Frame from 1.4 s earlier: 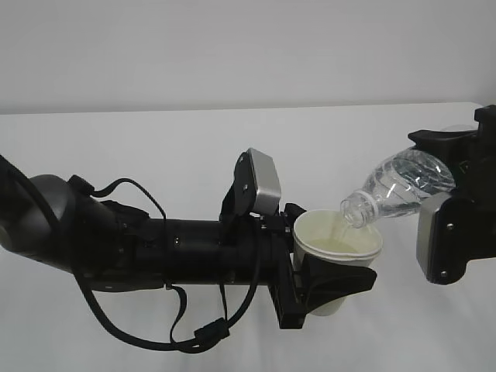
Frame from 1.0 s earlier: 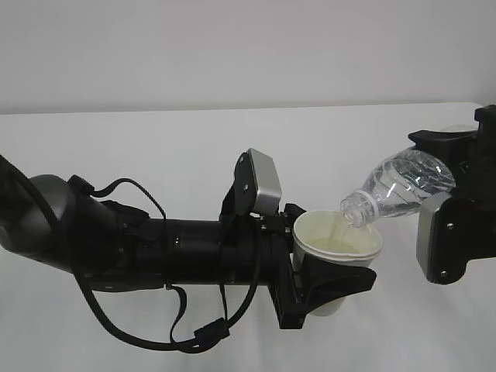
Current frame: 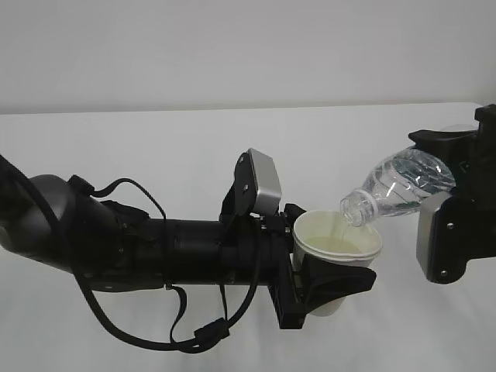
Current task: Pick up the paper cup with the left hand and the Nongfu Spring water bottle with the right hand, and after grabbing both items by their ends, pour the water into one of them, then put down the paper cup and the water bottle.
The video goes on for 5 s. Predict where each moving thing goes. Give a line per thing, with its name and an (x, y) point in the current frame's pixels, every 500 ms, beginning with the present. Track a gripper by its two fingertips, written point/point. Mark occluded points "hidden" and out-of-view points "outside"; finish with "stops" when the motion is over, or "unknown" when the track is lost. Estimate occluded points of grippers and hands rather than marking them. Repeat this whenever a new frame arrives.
white paper cup: (335, 259) (335, 259) (334, 258) (334, 257) (334, 257) (333, 257) (333, 257) (333, 256) (333, 256) (333, 256) (331, 249)
clear water bottle with green label: (421, 174) (421, 174) (420, 173) (420, 172) (420, 171) (420, 171) (420, 171) (420, 171) (420, 171) (419, 169) (421, 161)
robot's left gripper: (344, 236)/(361, 268) (344, 237)/(361, 269) (344, 237)/(361, 269) (343, 235)/(361, 267) (343, 234)/(361, 265) (343, 234)/(361, 265) (342, 234)/(360, 265) (342, 233)/(360, 264) (342, 233)/(360, 264) (342, 233)/(360, 264) (339, 223)/(358, 253)

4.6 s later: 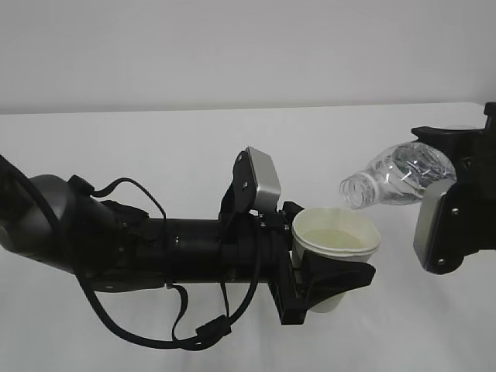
white paper cup: (333, 256) (331, 248) (328, 238) (326, 236) stops
clear water bottle with green label: (419, 169) (421, 160) (429, 141) (450, 105) (458, 95) (453, 114) (442, 131) (417, 133) (402, 142) (388, 151) (384, 155)
robot's left gripper: (342, 233)/(360, 264) (339, 223)/(358, 253) (334, 214)/(355, 241) (333, 211)/(354, 238) stops
robot's right gripper: (413, 167)/(422, 133) (411, 165)/(427, 131) (413, 156)/(437, 126) (416, 128)/(450, 106) (425, 104)/(461, 91) (415, 140)/(447, 134) (407, 150)/(438, 146) (385, 151)/(413, 148) (373, 162)/(399, 159) (364, 168)/(389, 164) (361, 169)/(385, 165)

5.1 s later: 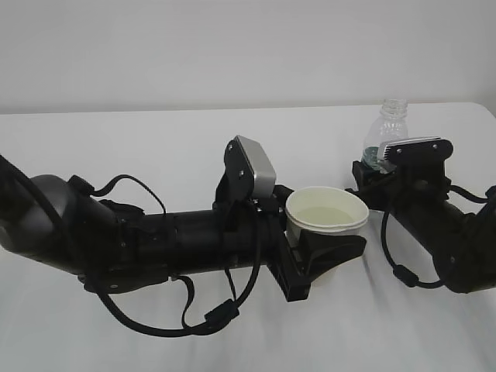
white paper cup: (325, 233) (325, 233) (325, 233) (325, 233) (324, 232) (318, 226) (307, 209) (277, 190) (230, 175) (175, 168) (131, 168)
robot's left gripper: (330, 210)/(351, 237) (330, 210)/(351, 237) (329, 210)/(351, 237) (329, 210)/(351, 237) (329, 209)/(350, 236) (322, 199)/(345, 222) (314, 195)/(338, 217) (276, 156)/(299, 173) (229, 164)/(251, 178) (176, 153)/(200, 165) (131, 157)/(157, 166)
robot's right gripper: (360, 169)/(385, 166) (359, 172)/(384, 169) (356, 172)/(387, 170) (353, 174)/(392, 170) (361, 180)/(402, 176) (372, 185)/(415, 181) (396, 209)/(441, 204) (388, 210)/(431, 203) stops

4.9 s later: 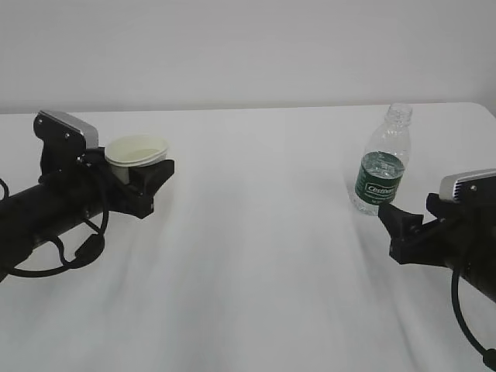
white paper cup: (137, 169) (111, 165) (108, 170) (117, 175) (125, 178) (129, 178) (131, 177) stops
robot's left gripper: (137, 155)/(163, 165) (106, 150)/(135, 155) (103, 156)/(132, 160) (113, 157)/(139, 161) (120, 164)/(146, 167) (122, 164)/(147, 167) (120, 165)/(150, 169) (120, 165)/(151, 169) (123, 165)/(159, 172) (113, 181)/(151, 187) (93, 191)/(133, 198)
robot's right gripper: (387, 210)/(429, 203) (387, 211)/(428, 203) (385, 211)/(426, 203) (384, 212)/(425, 204) (384, 212)/(425, 204) (384, 212)/(424, 204) (384, 212)/(424, 204) (383, 212)/(424, 204) (383, 212)/(424, 204) (383, 212)/(424, 204) (378, 206)/(417, 199)

